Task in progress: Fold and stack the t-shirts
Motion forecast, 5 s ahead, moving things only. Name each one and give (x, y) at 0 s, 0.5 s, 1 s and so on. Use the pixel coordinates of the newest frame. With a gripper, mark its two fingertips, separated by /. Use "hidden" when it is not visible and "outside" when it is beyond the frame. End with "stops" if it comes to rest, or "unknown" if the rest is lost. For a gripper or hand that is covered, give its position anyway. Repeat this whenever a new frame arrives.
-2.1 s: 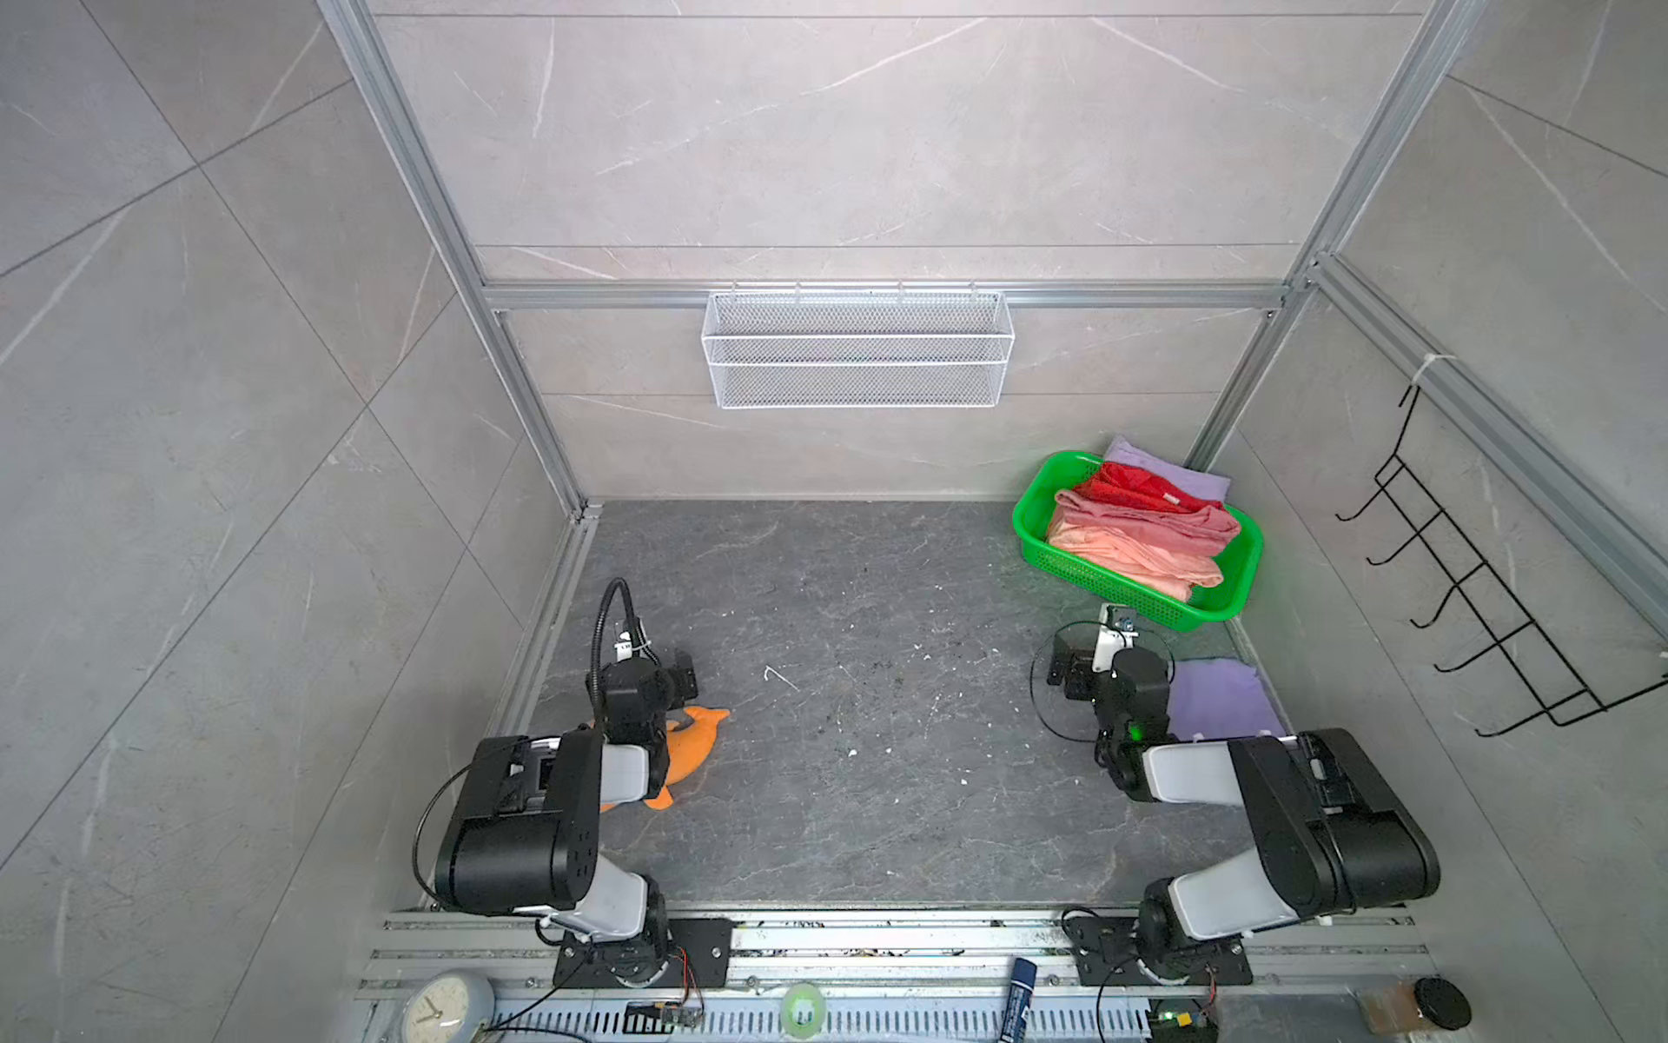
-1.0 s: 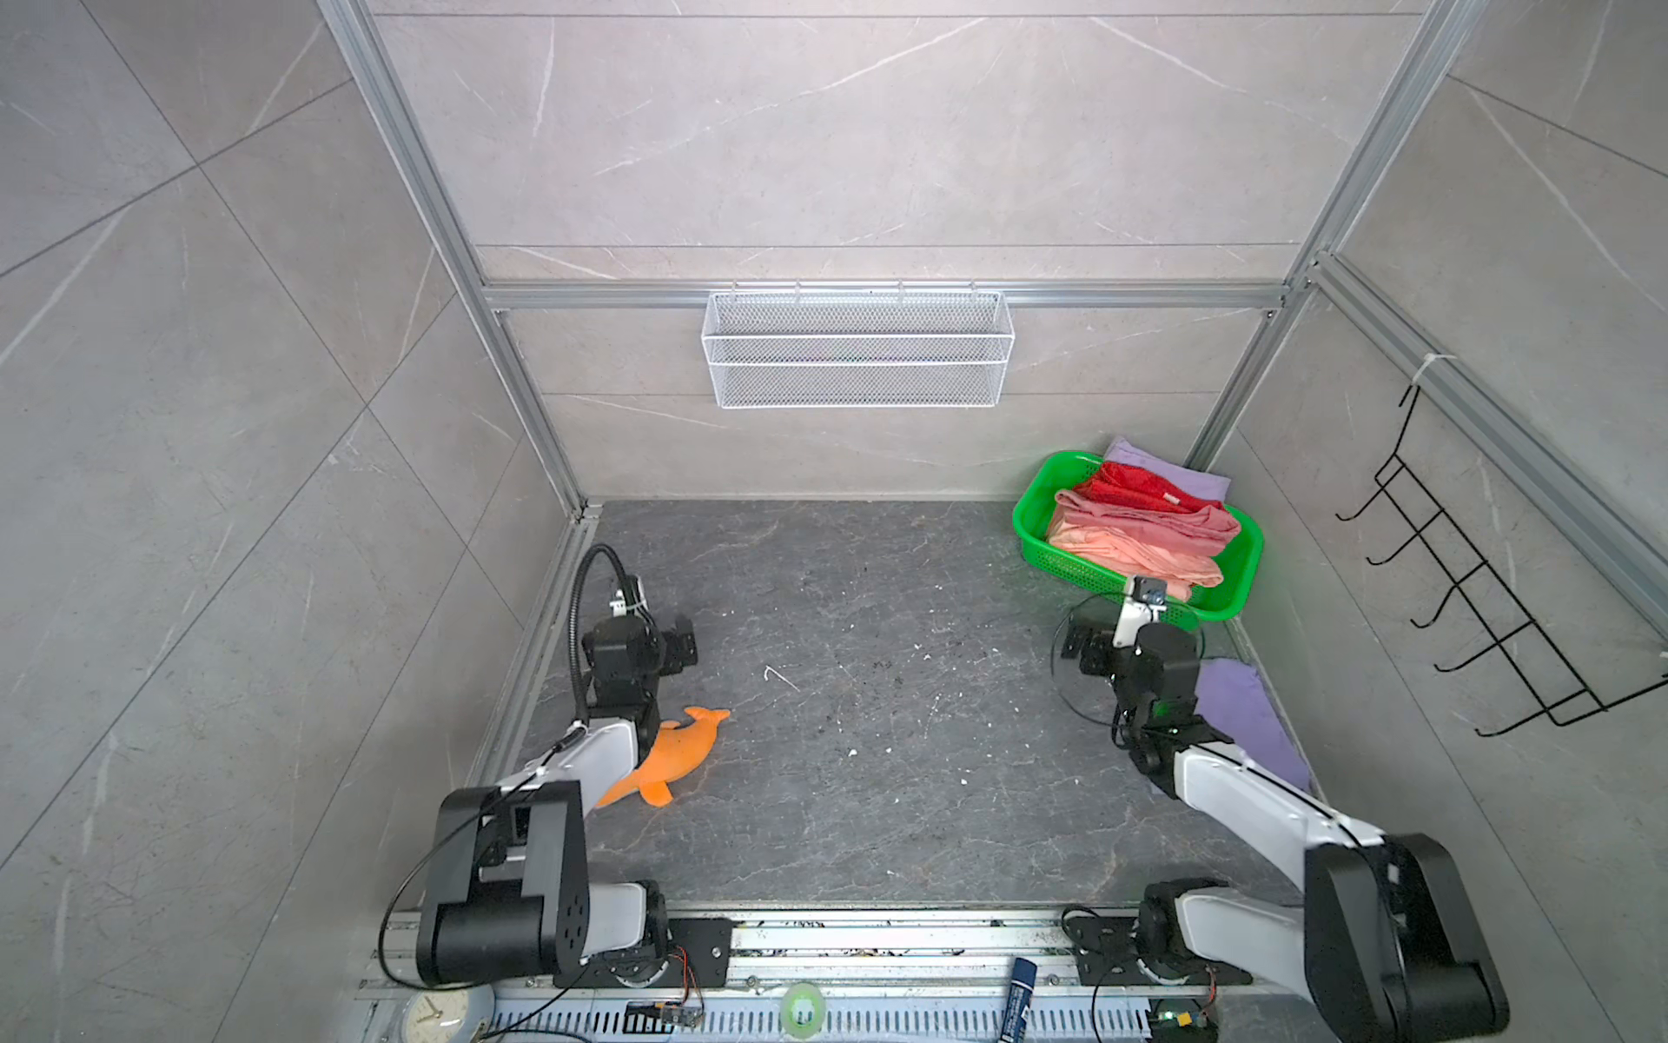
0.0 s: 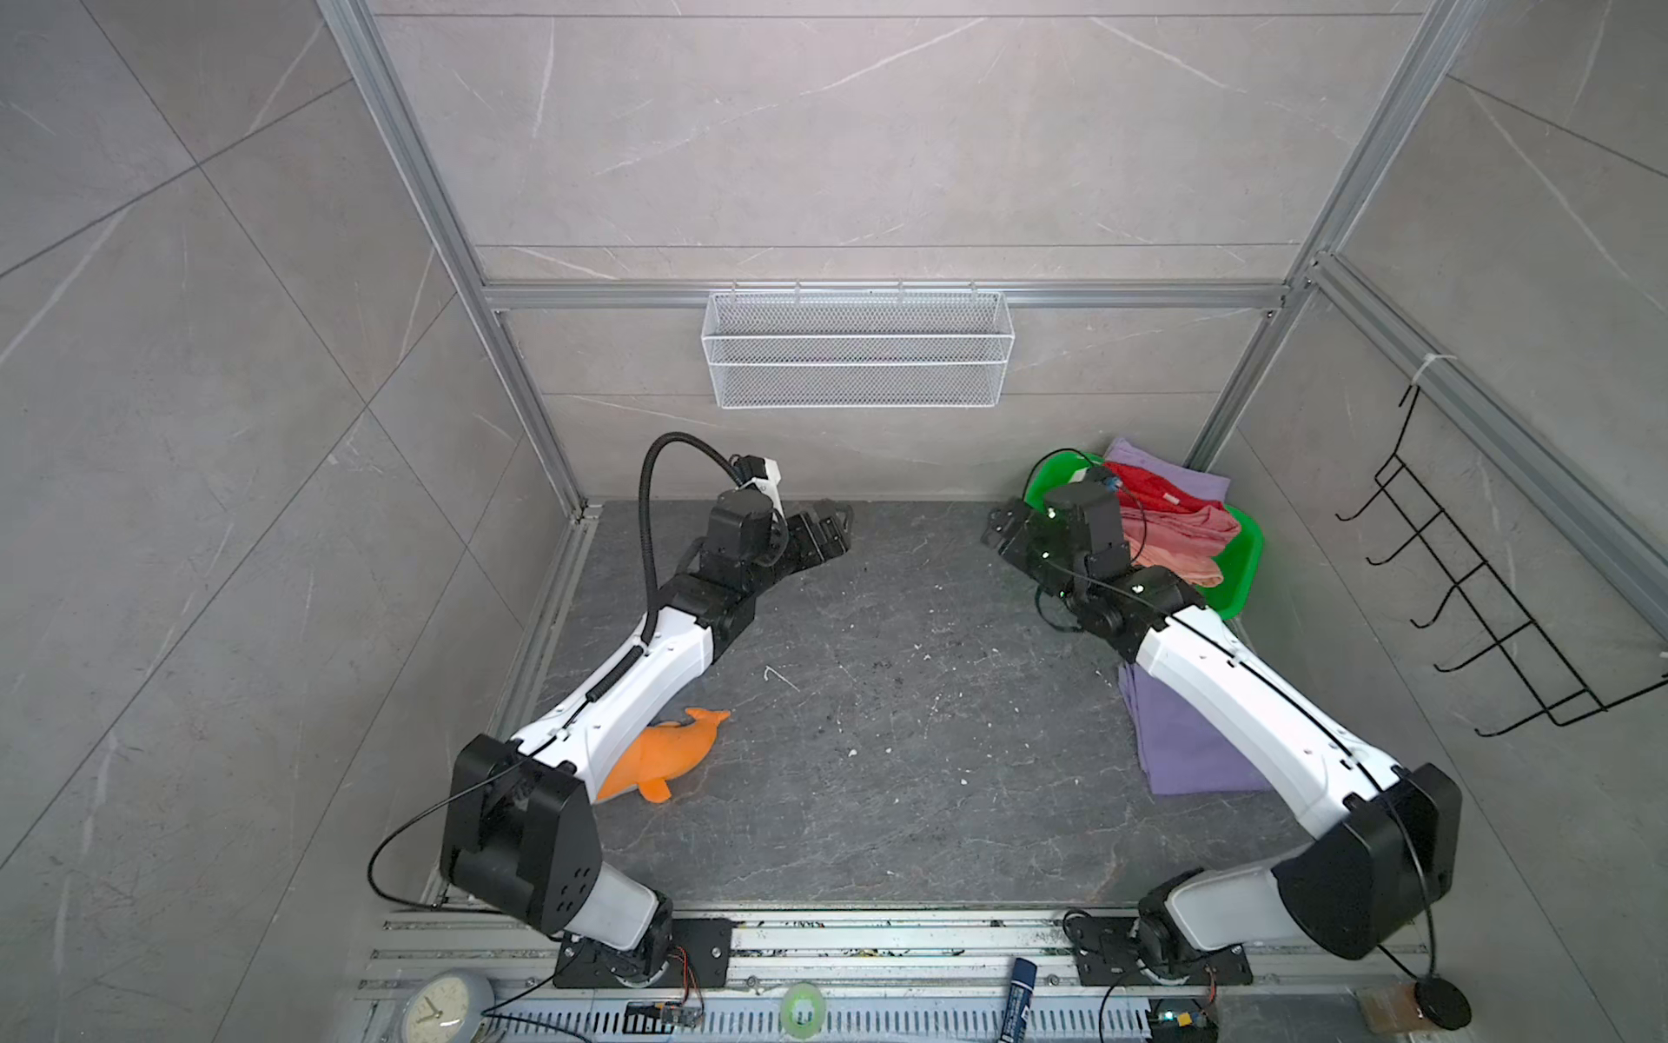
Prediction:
red t-shirt: (1142, 490) (1142, 490) (1142, 491) (1148, 498) (1162, 511) (1136, 498) (1065, 530) (998, 587) (913, 605) (799, 633) (837, 641)
dusty pink t-shirt: (1149, 524) (1149, 524) (1149, 524) (1146, 528) (1136, 537) (1126, 550) (1116, 556) stops
robot's left gripper: (797, 530)/(849, 510) (835, 503)/(881, 493) (834, 517)/(881, 508) (829, 516)/(877, 507) (830, 517)/(878, 509) (842, 514)/(889, 509) (818, 511)/(861, 503) (771, 514)/(816, 503) (730, 550)/(779, 537) (707, 554)/(755, 537) (725, 607)/(771, 593)
robot's right gripper: (995, 512)/(1045, 547) (1085, 455)/(1132, 483) (1105, 427)/(1150, 449) (1096, 495)/(1132, 509) (1132, 483)/(1137, 485) (1139, 441)/(1144, 443) (985, 450)/(991, 451) (904, 590)/(909, 591) (818, 587)/(822, 587) (822, 568)/(827, 567) (915, 602)/(958, 605)

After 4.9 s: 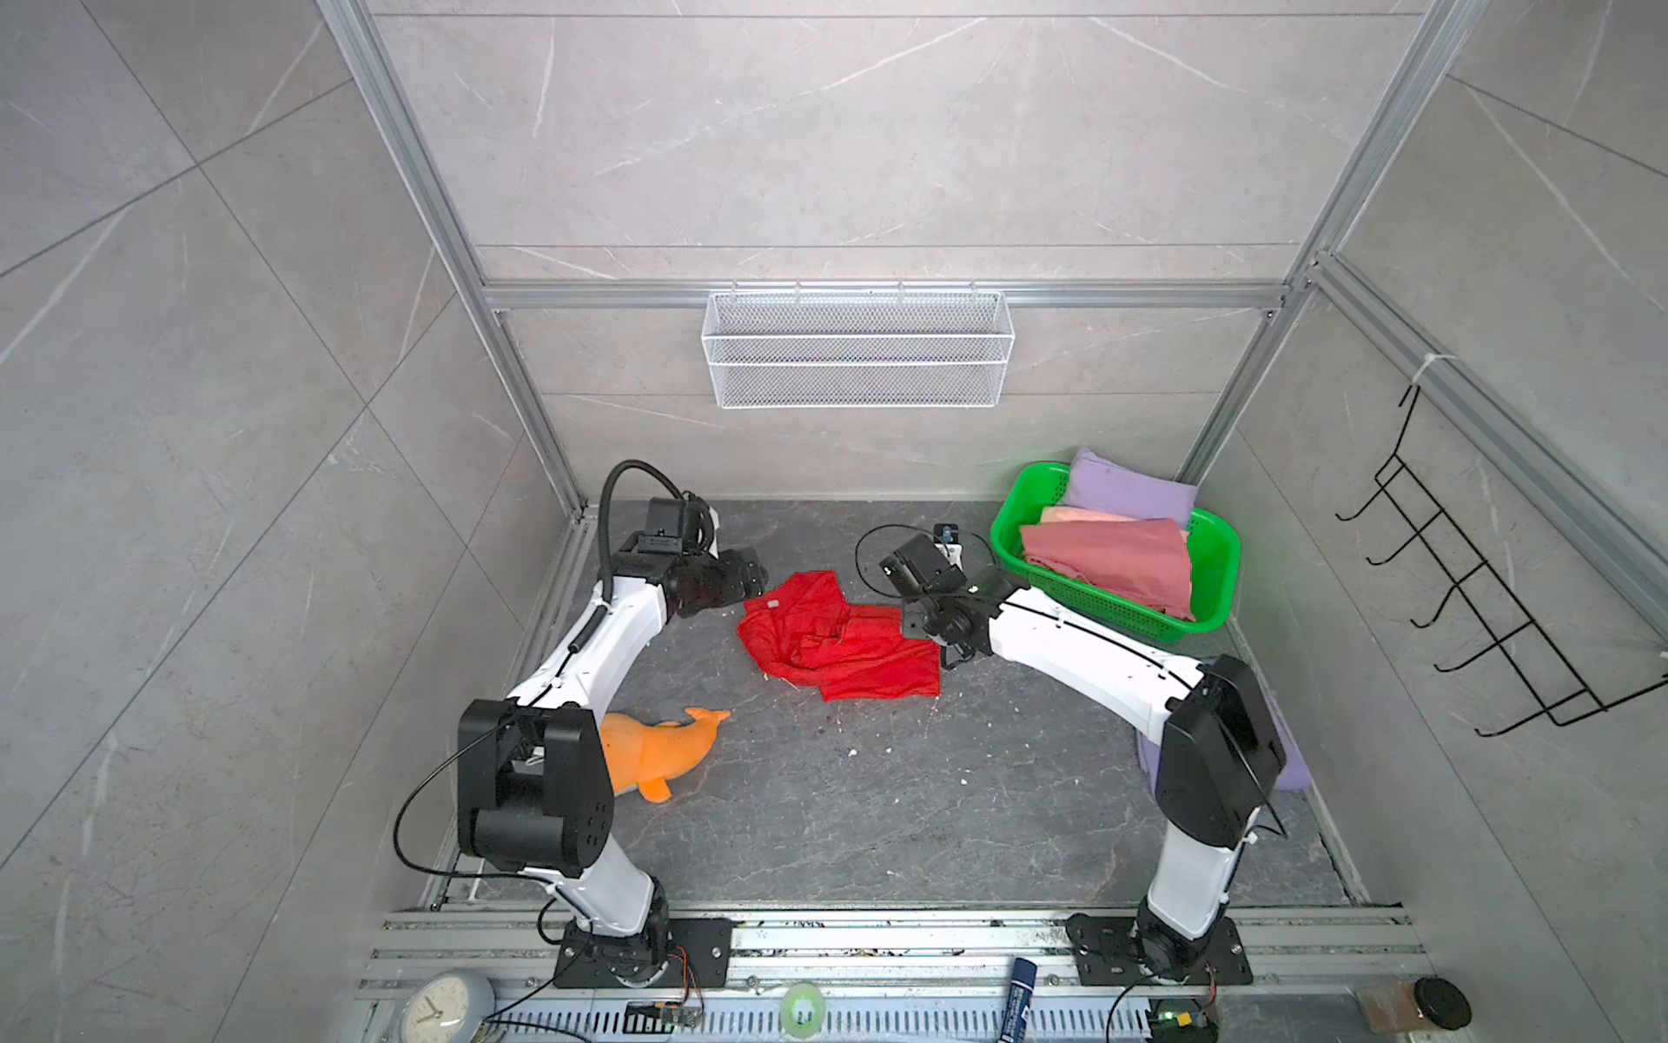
robot's left gripper: (720, 593)/(767, 578) (735, 635)/(773, 622) (749, 636)/(762, 630) (749, 632)/(761, 627) (748, 609)/(752, 607) (706, 494)/(709, 492) (664, 664)/(711, 633) (691, 607)/(738, 588) (699, 599)/(733, 583) (710, 603)/(737, 593) (731, 597)/(732, 596)
robot's right gripper: (916, 607)/(959, 609) (901, 590)/(947, 596) (852, 606)/(894, 600) (836, 641)/(873, 626) (875, 620)/(877, 620) (990, 437)/(992, 437) (1014, 637)/(1053, 649) (959, 580)/(999, 590) (942, 584)/(982, 594) (1006, 586)/(1051, 600) (1001, 601)/(1045, 615)

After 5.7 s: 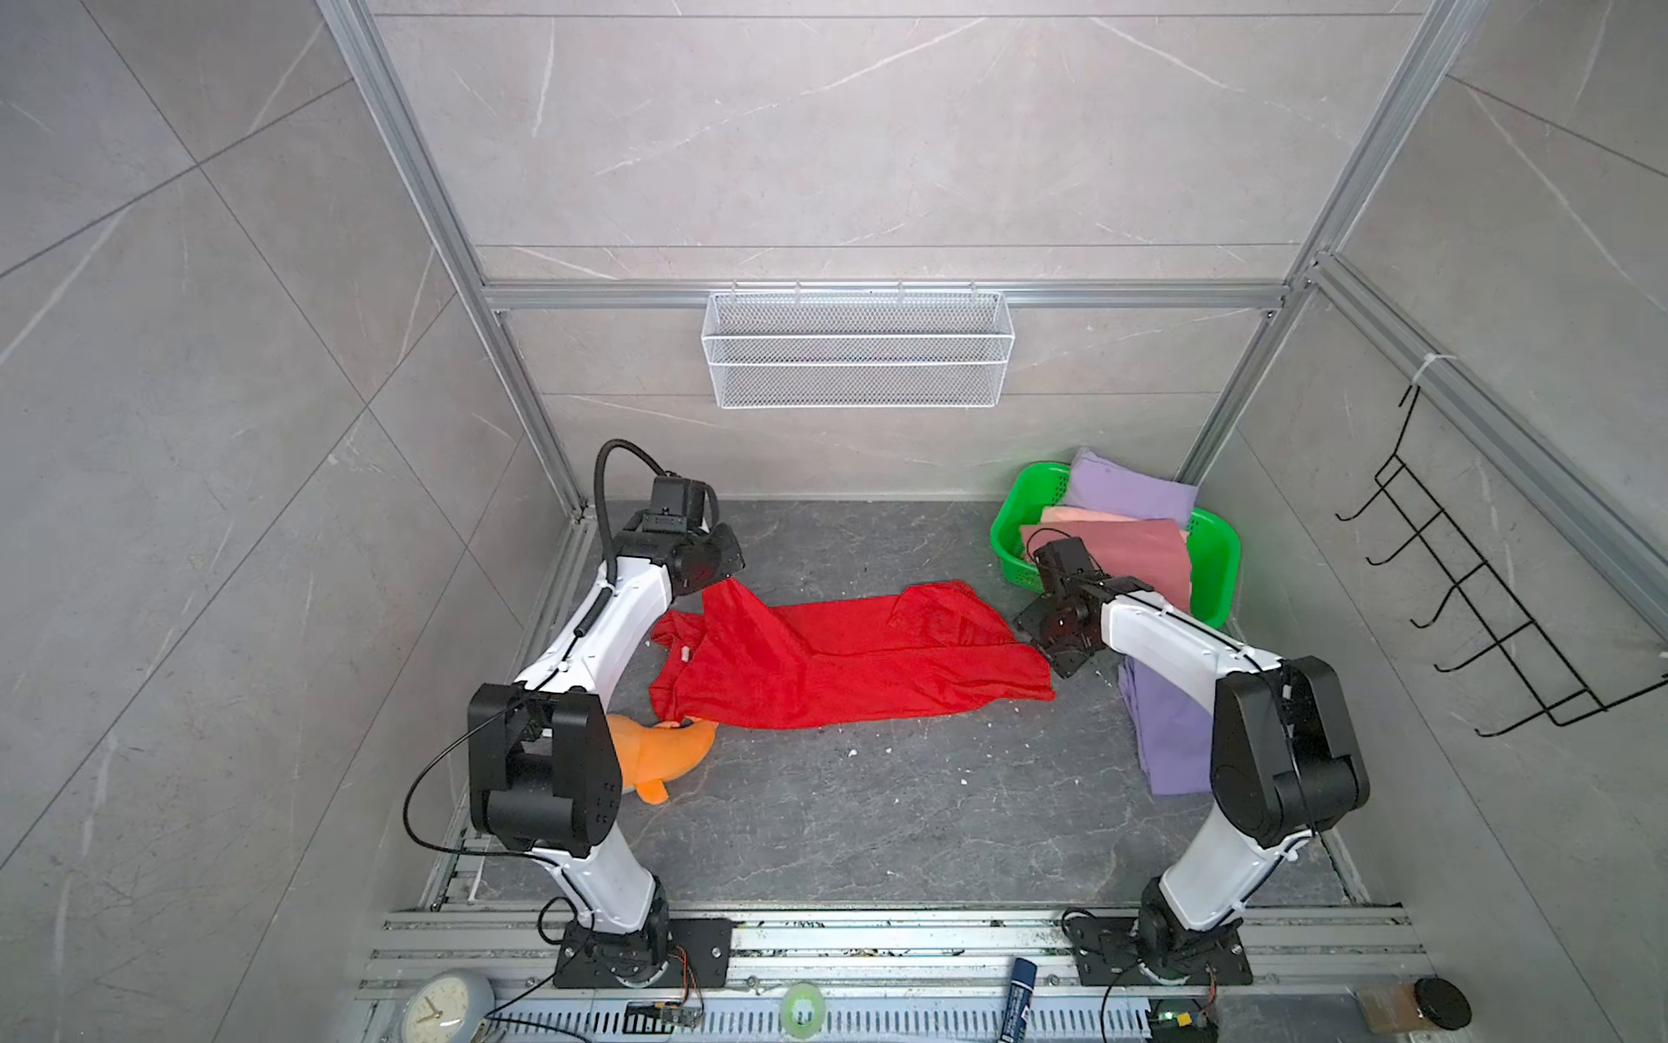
red t-shirt: (837, 657) (837, 657) (840, 657) (843, 652) (844, 644) (847, 649) (839, 649) (831, 649) (842, 647) (857, 613) (858, 538)
robot's left gripper: (725, 560)/(726, 560) (723, 552)/(724, 551) (713, 564)/(714, 564) (703, 562)/(704, 562) (696, 568)/(697, 567) (710, 617)/(711, 617) (717, 621)/(718, 620) (717, 621)/(718, 620) (701, 616)/(702, 616) (573, 507)/(574, 506) (641, 392)/(642, 391)
robot's right gripper: (1026, 629)/(1054, 659) (1019, 647)/(1039, 674) (1033, 657)/(1035, 658) (1057, 617)/(1058, 619) (1068, 635)/(1081, 647) (1046, 662)/(1070, 688) (1010, 681)/(1044, 705) (1002, 683)/(1022, 692) (1029, 636)/(1030, 637) (1131, 472)/(1133, 473) (1010, 401)/(1011, 402)

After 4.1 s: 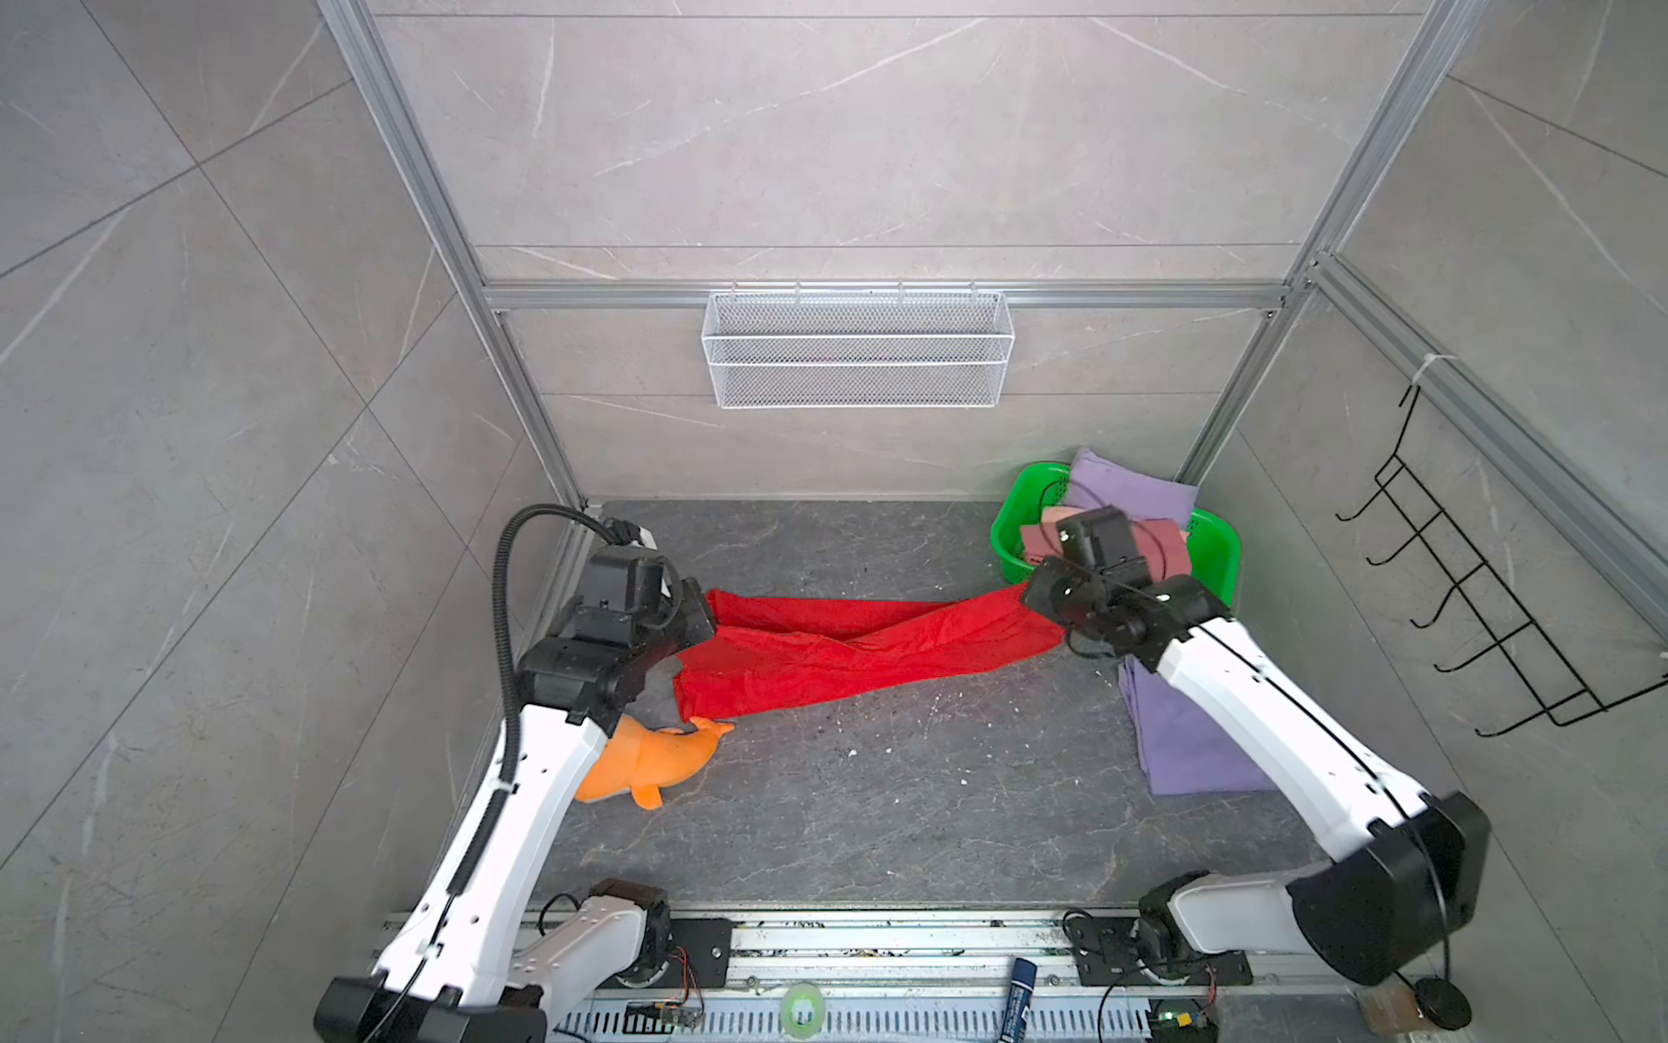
red t-shirt: (844, 647) (860, 605) (857, 521) (851, 473) (829, 554) (805, 572) (811, 544) (832, 545) (828, 492) (808, 435) (797, 602)
robot's left gripper: (690, 603)/(691, 603) (562, 477)/(564, 476) (632, 378)/(633, 378) (538, 342)/(539, 342) (626, 669)/(627, 668) (627, 645)/(628, 644) (556, 482)/(557, 481) (520, 306)/(522, 306) (601, 291)/(602, 291) (520, 367)/(522, 367) (650, 693)/(651, 692)
robot's right gripper: (1042, 587)/(1044, 588) (1133, 456)/(1134, 457) (994, 377)/(996, 378) (1063, 356)/(1065, 358) (1020, 642)/(1022, 643) (1003, 593)/(1005, 594) (1029, 430)/(1030, 430) (1044, 272)/(1045, 272) (991, 268)/(993, 269) (1053, 355)/(1055, 355) (975, 650)/(977, 651)

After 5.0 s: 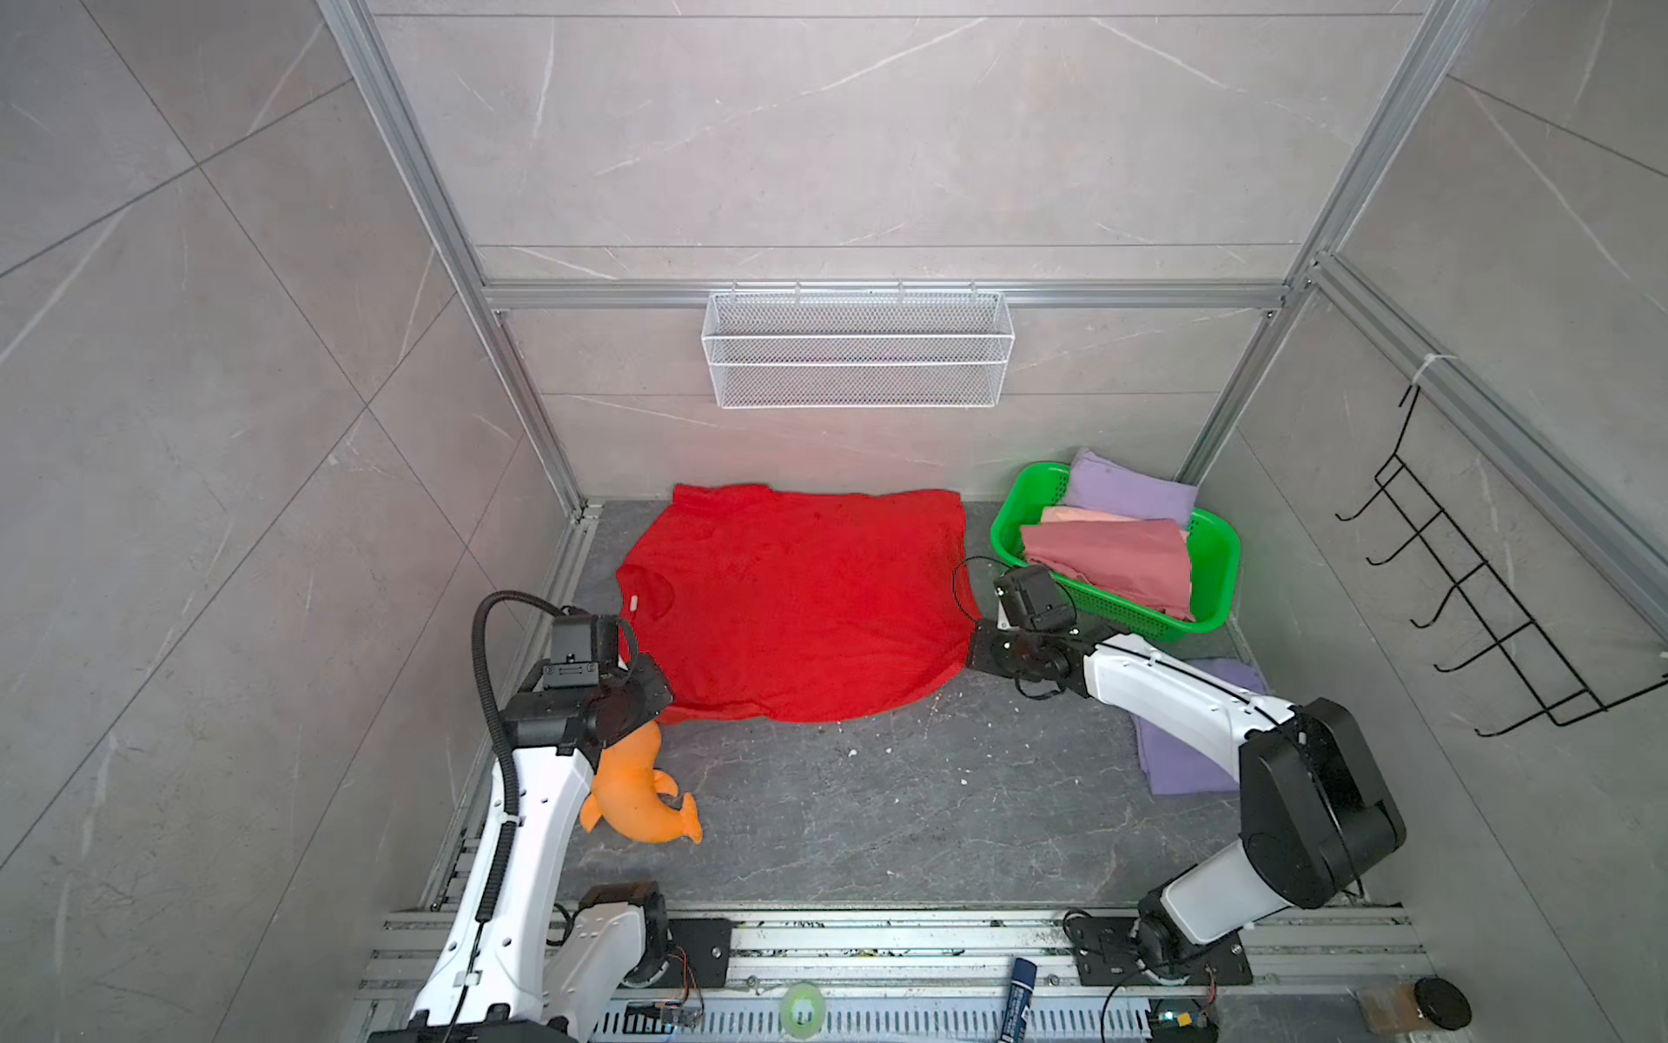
red t-shirt: (797, 602) (800, 618) (803, 605) (804, 597) (802, 603) (798, 616) (793, 637) (790, 654) stops
robot's left gripper: (650, 693)/(651, 692) (657, 710)/(658, 709) (638, 676)/(639, 675) (609, 621)/(610, 621) (603, 681)/(604, 681) (586, 698)/(613, 693) (595, 602)/(652, 590) (685, 576)/(717, 554) (713, 600)/(740, 575) (727, 612)/(748, 585) (727, 604)/(748, 577)
robot's right gripper: (975, 650)/(977, 651) (986, 674)/(988, 674) (999, 685)/(1000, 686) (994, 686)/(996, 686) (999, 688)/(1000, 689) (1002, 714)/(1006, 715) (973, 591)/(1001, 600) (939, 603)/(964, 614) (960, 687)/(985, 697) (945, 715)/(970, 725) (969, 700)/(999, 713)

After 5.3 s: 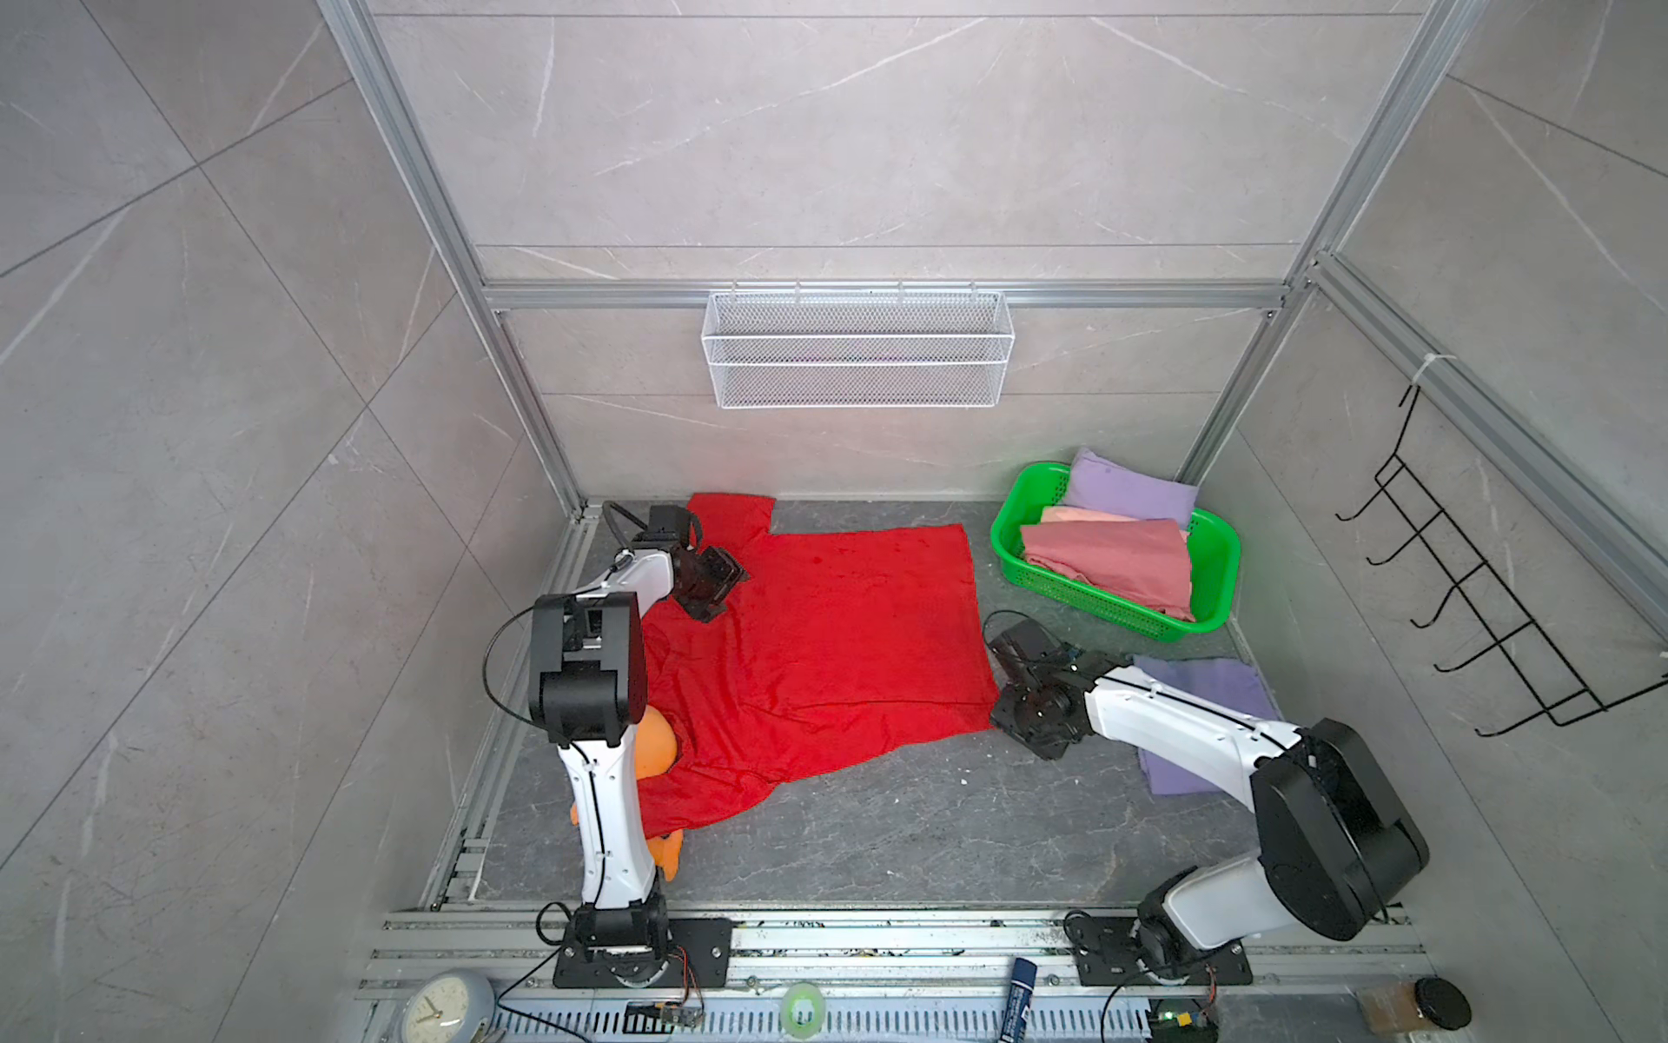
robot's left gripper: (727, 605)/(748, 578) (727, 605)/(749, 578) (729, 605)/(750, 578) (723, 605)/(743, 578) (717, 587)/(740, 562) (706, 569)/(732, 546) (705, 583)/(731, 561) (694, 624)/(720, 599) (691, 621)/(718, 597) (697, 573)/(720, 550) (696, 595)/(718, 570)
robot's right gripper: (1001, 718)/(1029, 738) (1003, 702)/(1026, 723) (1014, 715)/(1015, 716) (1028, 734)/(1029, 735) (1012, 694)/(1044, 712) (898, 555)/(926, 570) (873, 551)/(899, 564) (897, 607)/(925, 619) (905, 616)/(935, 628) (885, 543)/(913, 556) (896, 589)/(928, 605)

